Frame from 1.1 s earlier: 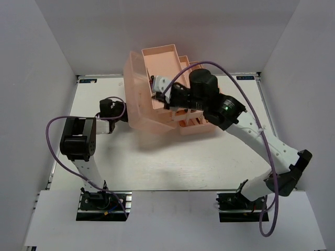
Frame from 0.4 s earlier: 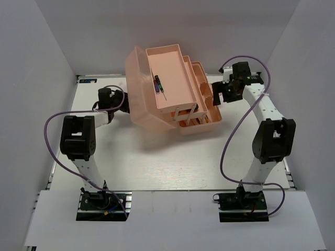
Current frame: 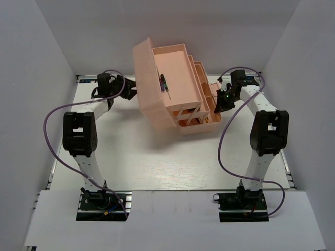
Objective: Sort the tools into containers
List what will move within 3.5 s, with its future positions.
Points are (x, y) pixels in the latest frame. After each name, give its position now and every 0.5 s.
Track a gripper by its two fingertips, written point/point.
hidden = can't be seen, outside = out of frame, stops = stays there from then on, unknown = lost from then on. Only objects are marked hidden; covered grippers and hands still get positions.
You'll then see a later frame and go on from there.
pink plastic toolbox: (175, 90) (190, 89) (188, 90) (180, 95) (179, 95) (181, 96) (184, 96) (185, 96)
robot's left gripper: (139, 91)/(141, 84) (164, 77)/(166, 71) (162, 78)/(165, 72) (146, 103)/(150, 97) (145, 109)/(150, 104) (154, 123)/(159, 118) (149, 123)/(155, 118) (129, 118)/(143, 112)
robot's right gripper: (215, 112)/(215, 112) (214, 113)/(214, 113) (210, 113)/(210, 113) (201, 111)/(211, 112) (214, 110)/(223, 110) (204, 101)/(211, 99) (207, 100)/(215, 98) (218, 107)/(234, 103)

